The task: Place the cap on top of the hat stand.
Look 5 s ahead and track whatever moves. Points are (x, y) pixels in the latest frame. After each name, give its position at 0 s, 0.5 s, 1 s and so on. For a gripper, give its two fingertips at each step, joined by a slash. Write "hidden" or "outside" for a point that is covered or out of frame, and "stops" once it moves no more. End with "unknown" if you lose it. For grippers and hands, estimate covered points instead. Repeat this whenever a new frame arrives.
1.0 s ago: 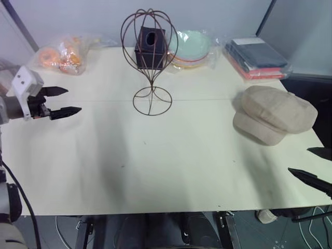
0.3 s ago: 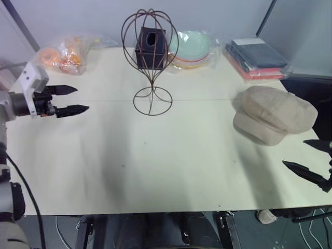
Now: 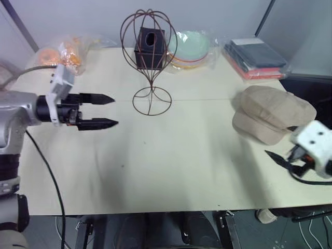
beige cap: (274, 114) (274, 114) (271, 114) (223, 78) (162, 34) (132, 30) (136, 36) (139, 42) (143, 44) (141, 40) (136, 41)
wire hat stand: (150, 62) (150, 62) (150, 62) (147, 62) (143, 61) (137, 63) (139, 63) (142, 63) (146, 63) (146, 62) (142, 63)
left gripper: (115, 101)/(119, 122) (146, 112)/(146, 137) (149, 109)/(150, 134) (121, 95)/(128, 117) (84, 79)/(99, 98) (81, 73)/(97, 93) (112, 75)/(122, 100) (142, 76)/(147, 108) (164, 72)/(164, 100) (160, 69)/(159, 79) (136, 66)/(135, 73)
right gripper: (287, 128)/(265, 150) (265, 122)/(244, 141) (249, 122)/(240, 132) (211, 91)/(209, 96) (166, 50)/(167, 55) (154, 50)/(156, 58) (183, 61)/(181, 77) (212, 72)/(207, 97) (223, 79)/(215, 105) (221, 80)/(214, 106) (219, 83)/(211, 108)

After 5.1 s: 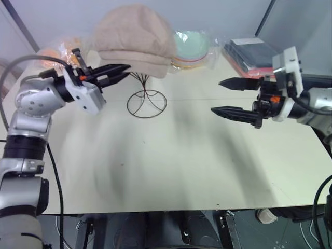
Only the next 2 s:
beige cap: (135, 41) (134, 50) (136, 53) stops
left gripper: (131, 66)/(130, 73) (128, 82)/(127, 89) (118, 86)/(122, 101) (79, 81)/(90, 93) (40, 73)/(57, 82)
right gripper: (218, 84)/(211, 109) (221, 76)/(213, 100) (217, 72)/(210, 95) (214, 72)/(209, 95) (215, 73)/(210, 95)

